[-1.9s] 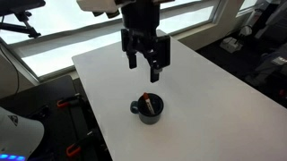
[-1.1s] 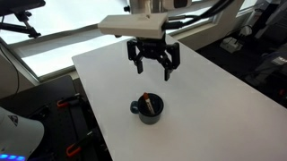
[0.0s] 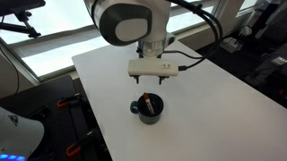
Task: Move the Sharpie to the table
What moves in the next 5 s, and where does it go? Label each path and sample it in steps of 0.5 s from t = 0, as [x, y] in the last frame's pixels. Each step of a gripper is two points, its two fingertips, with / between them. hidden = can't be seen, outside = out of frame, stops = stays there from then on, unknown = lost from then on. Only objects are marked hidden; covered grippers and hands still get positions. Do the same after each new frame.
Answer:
gripper: [159, 83]/[139, 82] [157, 85]/[136, 84] [154, 93]/[134, 90] [154, 97]/[137, 95] [155, 102]/[141, 101] [155, 103]/[139, 102] [160, 99]/[138, 97] [157, 97]/[135, 94] [155, 104]/[133, 98] [157, 105]/[134, 100] [156, 106]/[134, 101]

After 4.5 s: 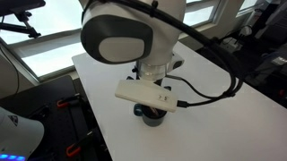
gripper: [157, 105]/[134, 100] [156, 106]/[134, 101] [160, 108]/[138, 105] [164, 109]/[142, 107] [164, 107]/[143, 105] [162, 105]/[141, 102] [160, 105]/[143, 101] [158, 105]/[143, 101] [161, 104]/[141, 98] [157, 102]/[143, 98] [153, 102]/[145, 99]

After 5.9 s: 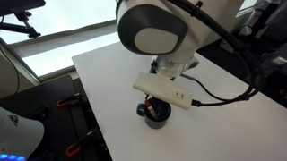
red-capped marker: [151, 109] [156, 109] [158, 109] [158, 109] [158, 109] [158, 108] [159, 108] [155, 107] [152, 106] [160, 84] [167, 62]
gripper: [151, 99]/[148, 98] [160, 105]/[144, 98] [164, 108]/[143, 98] [166, 111]/[145, 102] [169, 106]/[154, 102] [168, 101]/[156, 98] [164, 100]/[160, 99] [162, 100]/[158, 98] [159, 99]/[155, 97] [166, 89]/[161, 87] [175, 52]/[170, 50]

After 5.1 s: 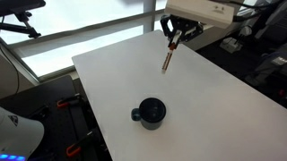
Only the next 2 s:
red-capped marker: [168, 59] [165, 60] [161, 61] [159, 72] [157, 78]
gripper: [175, 48]/[170, 47] [170, 42]/[166, 41] [168, 52]/[165, 51] [167, 67]/[164, 65] [169, 76]/[163, 69]

